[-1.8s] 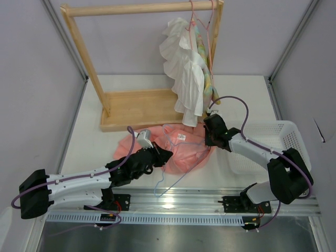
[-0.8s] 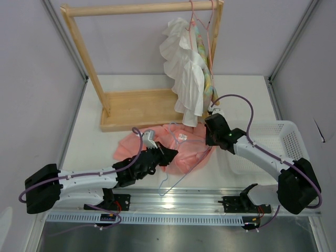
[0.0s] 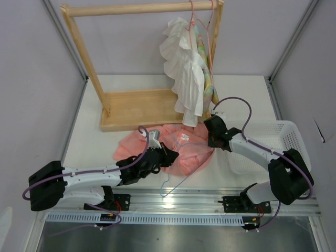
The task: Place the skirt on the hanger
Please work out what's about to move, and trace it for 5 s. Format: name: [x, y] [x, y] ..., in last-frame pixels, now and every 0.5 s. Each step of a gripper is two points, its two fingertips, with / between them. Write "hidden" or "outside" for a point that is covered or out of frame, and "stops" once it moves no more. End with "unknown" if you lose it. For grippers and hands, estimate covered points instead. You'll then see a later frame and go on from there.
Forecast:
robot's left gripper: [178, 153]/[178, 153] [177, 154]/[177, 154] [177, 154]/[177, 154] [179, 155]/[179, 155] [183, 154]/[183, 154] [185, 155]/[185, 155] [179, 154]/[179, 154] [183, 159]/[183, 159] [174, 156]/[174, 156] [179, 158]/[179, 158] [181, 158]/[181, 158]
robot's right gripper: [212, 143]/[214, 143] [212, 144]/[213, 144] [211, 143]/[211, 143] [209, 142]/[209, 142] [213, 144]/[213, 144] [216, 144]/[216, 144] [214, 145]/[217, 145] [213, 146]/[218, 146] [210, 147]/[215, 147] [207, 143]/[212, 142] [193, 142]/[199, 139]

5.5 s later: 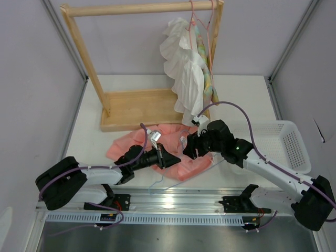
light blue wire hanger: [185, 163] [185, 163] [184, 162] [183, 162] [183, 161] [183, 161] [183, 161] [183, 160] [184, 157] [185, 151] [186, 144]
robot's left gripper: [180, 159]/[180, 159] [182, 159]/[182, 159] [181, 159]/[181, 159] [177, 154]/[179, 155] [166, 144]/[173, 145] [169, 143]/[178, 147] [171, 147]/[178, 151] [170, 147]/[170, 147] [151, 150]/[151, 150] [151, 154]/[151, 154] [149, 155]/[149, 155]
robot's right gripper: [183, 152]/[191, 146] [178, 154]/[186, 148] [180, 151]/[182, 149] [180, 149]/[182, 148] [184, 148]/[186, 147] [184, 148]/[186, 147] [184, 148]/[187, 147] [185, 148]/[187, 146] [187, 143]/[190, 142] [192, 134]/[195, 133] [195, 128]/[198, 128]

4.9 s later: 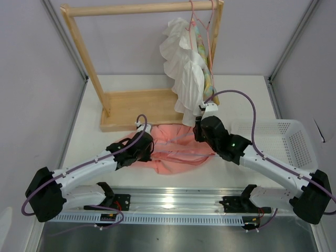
pink skirt: [167, 147] [167, 147] [167, 147] [168, 148] [169, 149] [170, 149] [170, 150] [169, 152] [166, 158] [162, 162] [159, 156]
light blue wire hanger: [186, 144] [186, 147] [187, 154] [186, 159] [188, 159] [188, 159] [188, 159] [188, 160] [188, 163] [187, 165] [186, 162]
robot's left gripper: [149, 154]/[149, 154] [148, 152]/[148, 152] [147, 151]/[147, 151] [149, 156]/[150, 156] [156, 154]/[157, 155] [164, 154]/[167, 155] [168, 155]/[168, 155] [171, 159]/[171, 159] [180, 158]/[181, 160] [176, 166]/[178, 168] [162, 153]/[164, 154]
robot's right gripper: [195, 129]/[198, 128] [196, 132]/[199, 132] [194, 140]/[197, 139] [190, 145]/[193, 144] [192, 145]/[195, 144] [191, 145]/[195, 144] [191, 146]/[194, 145] [191, 146]/[194, 145] [191, 147]/[194, 146] [190, 147]/[193, 146] [186, 146]/[189, 145]

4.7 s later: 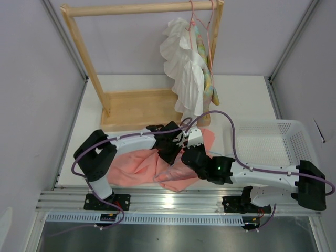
pink skirt: [162, 161] [156, 152] stops
light blue wire hanger: [186, 165] [185, 159] stops
robot's left gripper: [169, 162]/[172, 164] [160, 141]/[163, 143] [162, 136]/[168, 139] [159, 146]/[163, 149] [164, 156]/[168, 160] [155, 148]/[160, 153] [153, 148]/[158, 152] [156, 146]/[156, 146] [160, 145]/[161, 146] [159, 144]/[162, 146] [160, 141]/[164, 144]

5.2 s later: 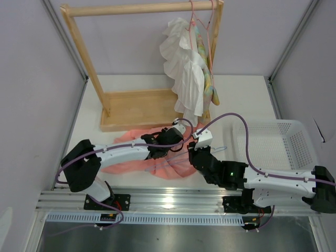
light blue wire hanger: [186, 157] [186, 157] [186, 157] [186, 151] [183, 145] [183, 141] [181, 144] [182, 144] [184, 141] [186, 140] [188, 132]
robot's left gripper: [159, 142]/[164, 145] [161, 142]/[163, 144] [160, 143]/[160, 143] [156, 139]/[156, 139] [148, 142]/[148, 142] [145, 141]/[145, 141] [147, 138]/[147, 138] [149, 140]/[149, 140] [152, 144]/[152, 144] [155, 137]/[155, 137] [155, 132]/[155, 132]
robot's right gripper: [188, 145]/[192, 144] [188, 145]/[191, 144] [188, 145]/[191, 144] [189, 137]/[192, 136] [193, 129]/[197, 129] [198, 125]/[201, 126] [196, 131]/[199, 131] [196, 129]/[199, 129] [197, 123]/[200, 124] [195, 125]/[198, 125] [201, 118]/[204, 119]

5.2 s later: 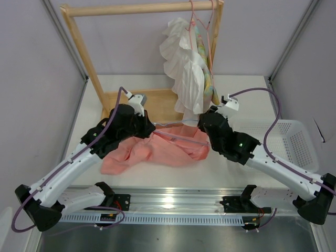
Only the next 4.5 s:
pink skirt: [156, 147] [157, 146] [158, 145] [154, 146] [151, 150] [150, 150] [150, 150] [151, 147] [150, 146] [146, 149]
light blue wire hanger: [189, 130] [189, 121] [185, 115] [175, 115] [167, 119] [164, 119] [158, 120] [149, 122] [143, 122] [138, 125]
robot's left gripper: [155, 127]/[155, 127] [161, 118]/[161, 118] [154, 113]/[154, 113] [130, 107]/[137, 112] [138, 95]/[146, 103] [153, 96]/[161, 105] [129, 95]/[141, 106] [130, 103]/[139, 113] [129, 111]/[137, 120] [131, 115]/[131, 115]
robot's right gripper: [202, 115]/[205, 116] [198, 105]/[201, 106] [192, 96]/[195, 97] [176, 99]/[180, 98] [162, 92]/[167, 90] [158, 96]/[162, 94] [155, 94]/[159, 92] [136, 99]/[140, 97] [126, 102]/[130, 99] [125, 102]/[128, 100]

